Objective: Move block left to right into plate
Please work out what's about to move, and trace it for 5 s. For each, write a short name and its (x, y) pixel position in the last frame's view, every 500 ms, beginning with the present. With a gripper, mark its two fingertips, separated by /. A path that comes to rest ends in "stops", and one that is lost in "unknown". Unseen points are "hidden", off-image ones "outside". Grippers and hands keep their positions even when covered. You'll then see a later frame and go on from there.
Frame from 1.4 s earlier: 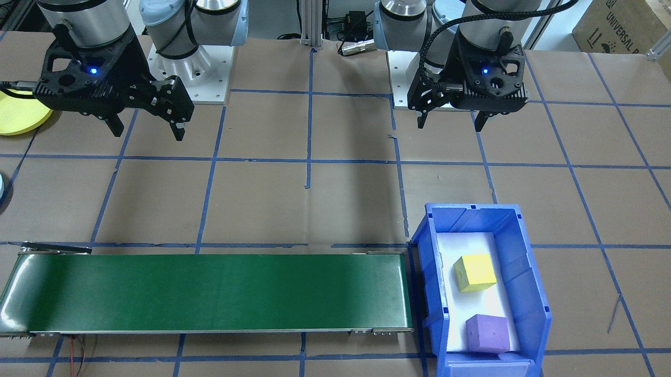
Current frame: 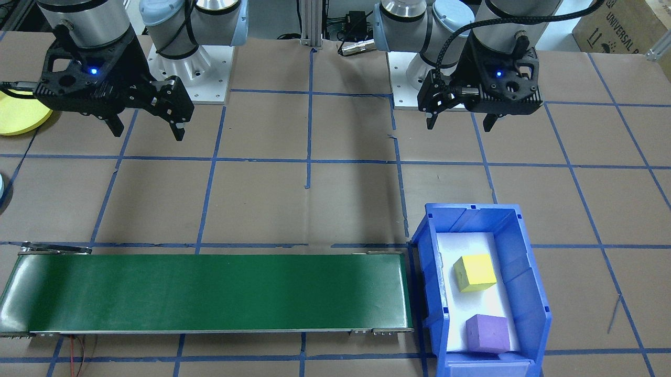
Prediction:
purple block: (488, 333) (488, 333) (488, 333) (488, 333) (488, 333) (488, 333) (488, 333) (488, 333) (489, 327) (492, 314) (495, 301)
right gripper: (430, 129)/(488, 131) (431, 126)/(488, 128) (432, 123)/(489, 125) (440, 148)/(494, 151) (455, 202)/(504, 207) (470, 256)/(514, 262) (470, 288)/(512, 292) (470, 320)/(510, 322) (470, 328)/(510, 330) (470, 313)/(514, 315) (471, 297)/(518, 301)

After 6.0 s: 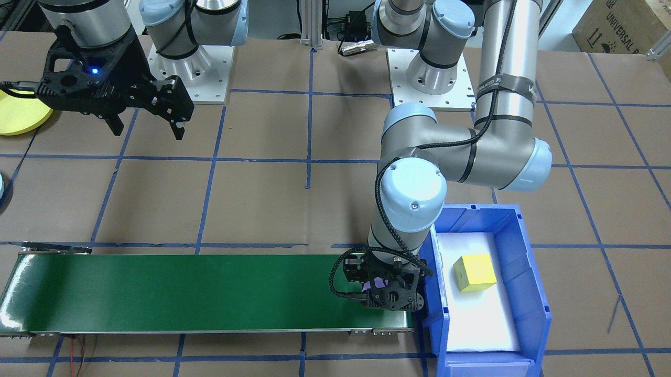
purple block: (375, 282) (364, 285) (351, 286) (336, 286) (321, 287) (305, 287) (287, 287) (270, 287) (253, 287) (237, 287) (221, 287)
yellow block: (475, 272) (475, 272) (475, 272) (475, 272) (475, 272) (475, 272) (475, 272) (475, 272) (483, 271) (490, 269) (468, 265)
left gripper: (117, 135)/(179, 139) (117, 136)/(179, 140) (117, 136)/(179, 141) (117, 137)/(178, 141) (115, 138)/(177, 143) (112, 139)/(175, 143) (108, 138)/(172, 143) (104, 139)/(168, 145) (90, 167)/(152, 174) (76, 196)/(135, 204) (73, 222)/(131, 229)
right gripper: (354, 283)/(395, 285) (344, 284)/(385, 286) (373, 274)/(416, 277) (427, 258)/(474, 262) (448, 264)/(495, 268) (452, 273)/(496, 275) (455, 274)/(495, 275) (458, 275)/(494, 275) (464, 272)/(502, 273) (469, 269)/(509, 271) (446, 264)/(487, 267)

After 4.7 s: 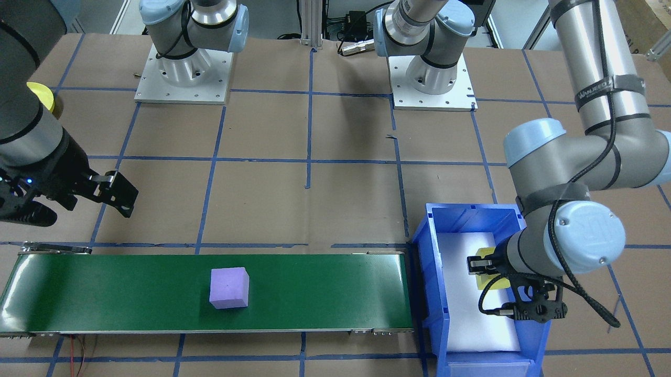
purple block: (230, 287) (213, 287) (197, 287) (181, 288) (164, 289) (148, 290) (113, 289) (90, 288) hidden hidden hidden
yellow block: (494, 268) (447, 262) (402, 257) (383, 266) (365, 274) (347, 283) (330, 283) (313, 283) (296, 283) (279, 284) (262, 284)
left gripper: (69, 208)/(128, 217) (77, 234)/(134, 239) (85, 258)/(141, 261) (100, 266)/(148, 272) (115, 273)/(156, 282) (130, 281)/(164, 292) (98, 278)/(131, 290) (77, 276)/(109, 289) outside outside outside
right gripper: (472, 268)/(513, 270) (425, 262)/(467, 265) (381, 255)/(423, 260) (366, 250)/(413, 256) (352, 246)/(403, 253) (338, 241)/(393, 249) (375, 176)/(430, 184) (401, 133)/(456, 141) (407, 135)/(463, 141) (412, 137)/(469, 142) (416, 137)/(474, 141)

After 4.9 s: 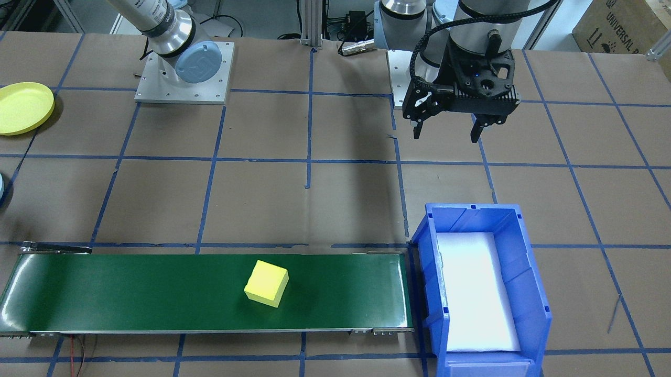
yellow block: (266, 284) (249, 284) (233, 284) (217, 285) (200, 285) (181, 285) (162, 285) (109, 270) (81, 262) hidden (0, 104)
left gripper: outside outside outside outside (40, 281)/(85, 295) (89, 278)/(128, 300) (138, 274)/(171, 304) (95, 258)/(125, 280) (67, 249)/(96, 266) outside outside
right gripper: (416, 138)/(474, 142) (416, 135)/(473, 139) (412, 131)/(467, 135) (407, 126)/(461, 132) (404, 123)/(457, 130) (404, 122)/(457, 129) stops

